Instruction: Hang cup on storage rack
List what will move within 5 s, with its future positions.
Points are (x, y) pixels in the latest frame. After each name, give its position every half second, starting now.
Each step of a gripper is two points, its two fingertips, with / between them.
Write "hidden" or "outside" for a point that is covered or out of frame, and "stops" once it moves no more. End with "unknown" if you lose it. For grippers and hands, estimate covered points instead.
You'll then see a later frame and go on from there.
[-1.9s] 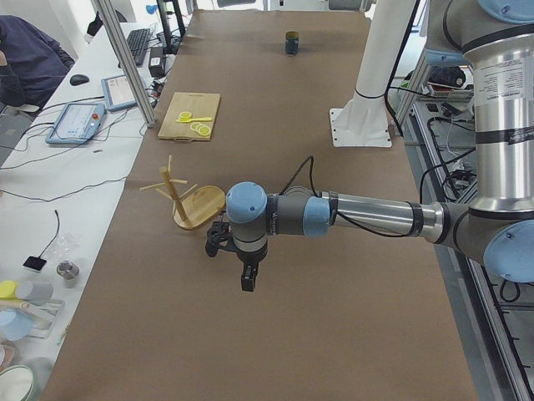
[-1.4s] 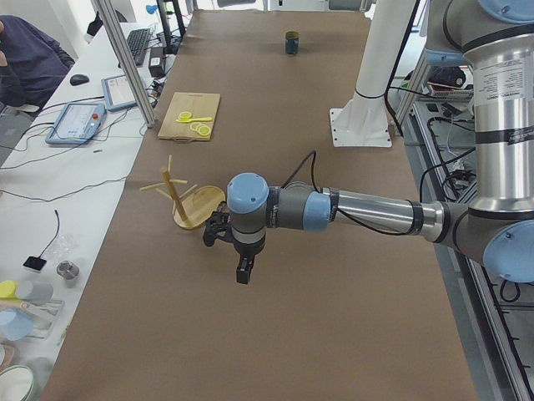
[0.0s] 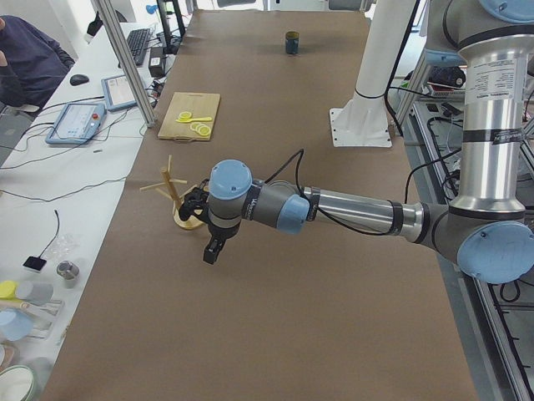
dark blue mug: (292, 43) (292, 43) (292, 43) (292, 43) (292, 43) (291, 42) (288, 41) (283, 39) (269, 35) (255, 35) (253, 49)
robot's right gripper: (278, 4)/outside (286, 13)/(284, 7) (291, 24)/(289, 17) (291, 33)/(289, 26) (292, 37)/(289, 31) (291, 36)/(291, 35) (290, 35)/(290, 35) (285, 32)/(285, 32) (270, 29)/(271, 29) (258, 29)/(259, 29) (255, 39)/(255, 39)

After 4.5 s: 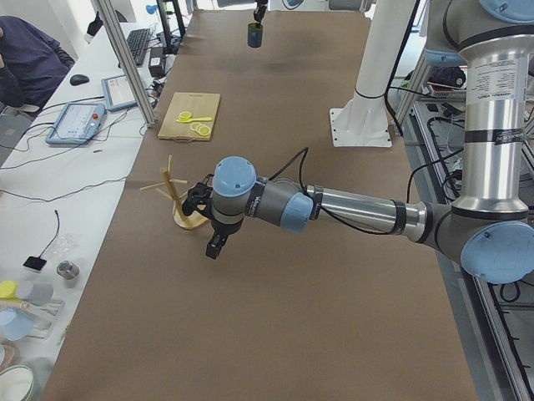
dark blue mug: (255, 35) (252, 49) (252, 66) (253, 88) (254, 107) (251, 115) stops
robot's left gripper: (215, 253)/(230, 227) (215, 253)/(230, 227) (215, 253)/(230, 227) (215, 254)/(230, 228) (215, 255)/(230, 229) (215, 255)/(230, 229) (216, 255)/(230, 229) (213, 253)/(228, 227) (205, 244)/(222, 220) (202, 228)/(222, 207) (209, 203)/(230, 185)
robot's right gripper: (258, 29)/(258, 29) (255, 39)/(255, 39) (259, 60)/(259, 59) (261, 83)/(262, 83) (262, 102)/(262, 102) (258, 110)/(259, 110) (257, 111)/(261, 109) (250, 104)/(264, 98) (244, 80)/(258, 73) (240, 58)/(250, 49) (247, 34)/(252, 25)

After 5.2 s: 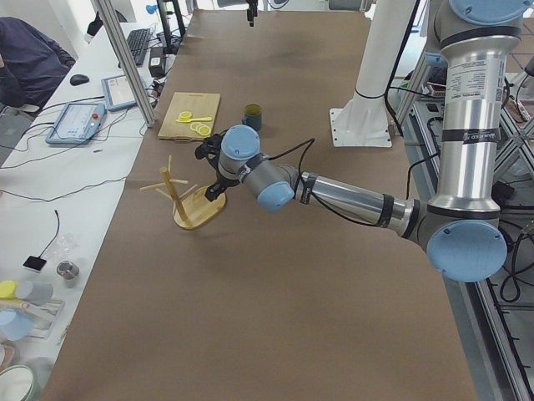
robot's left gripper: (215, 196)/(235, 179) (228, 179)/(248, 164) (229, 162)/(248, 151) (237, 151)/(254, 142) (236, 139)/(253, 132) (239, 136)/(255, 129) (241, 135)/(255, 127) (240, 136)/(253, 127) (239, 136)/(250, 128) (236, 136)/(246, 129) (236, 133)/(245, 126)
robot's right gripper: (253, 27)/(256, 18) (266, 14)/(267, 6) (274, 7)/outside stops

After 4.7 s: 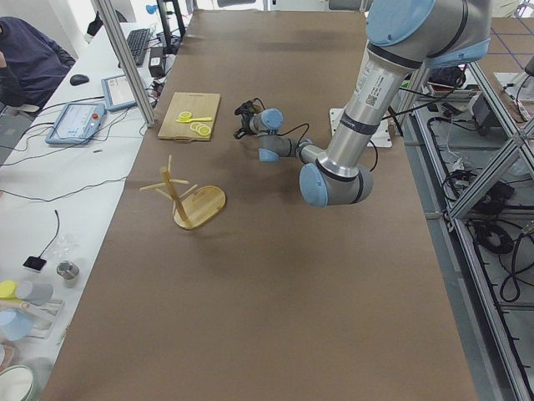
dark blue mug: (252, 118) (252, 118) (252, 118) (252, 116) (250, 112) (247, 103) (245, 96) (243, 89) (236, 84) (226, 81) (215, 79)
robot's left gripper: (236, 135)/(245, 128) (236, 132)/(245, 126) (237, 131)/(245, 125) (241, 128)/(242, 127) (241, 124)/(242, 124) (241, 117)/(241, 116) (244, 107)/(245, 107) (247, 104)/(247, 103) (242, 99)/(242, 98) (232, 91)/(232, 90) (227, 88)/(227, 87)

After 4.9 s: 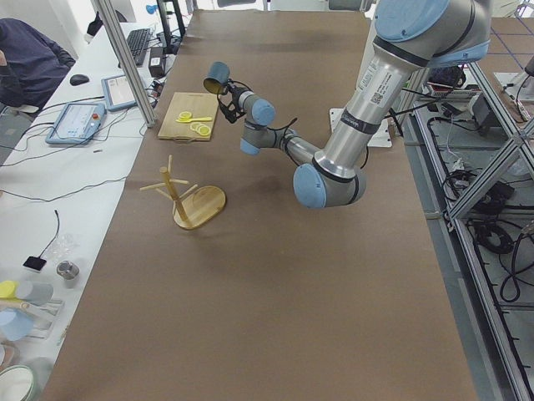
dark blue mug: (217, 78) (205, 85) (190, 102) (180, 116) (175, 128) (170, 140) (171, 146) (171, 153) (172, 157) stops
robot's left gripper: (228, 88)/(228, 87) (218, 90)/(217, 90) (199, 103)/(199, 102) (194, 118)/(193, 118) (193, 132)/(192, 132) (184, 139)/(183, 139) (185, 152)/(184, 151) (185, 155)/(184, 155) stops

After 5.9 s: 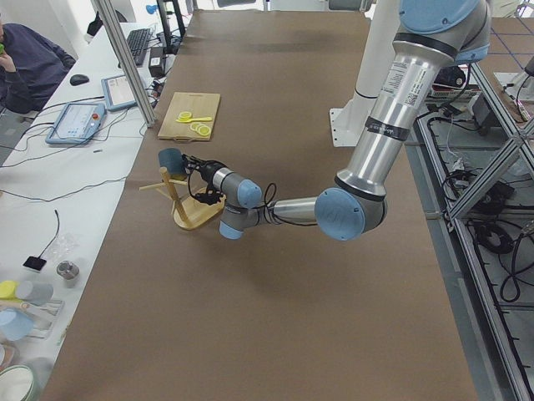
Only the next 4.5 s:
robot's left gripper: (191, 158)/(184, 156) (201, 158)/(182, 154) (208, 153)/(190, 147) (214, 148)/(197, 143) (224, 139)/(209, 129) (238, 136)/(230, 120) (247, 142)/(250, 120) (253, 154)/(267, 135) (249, 166)/(269, 152) (238, 172)/(261, 161)

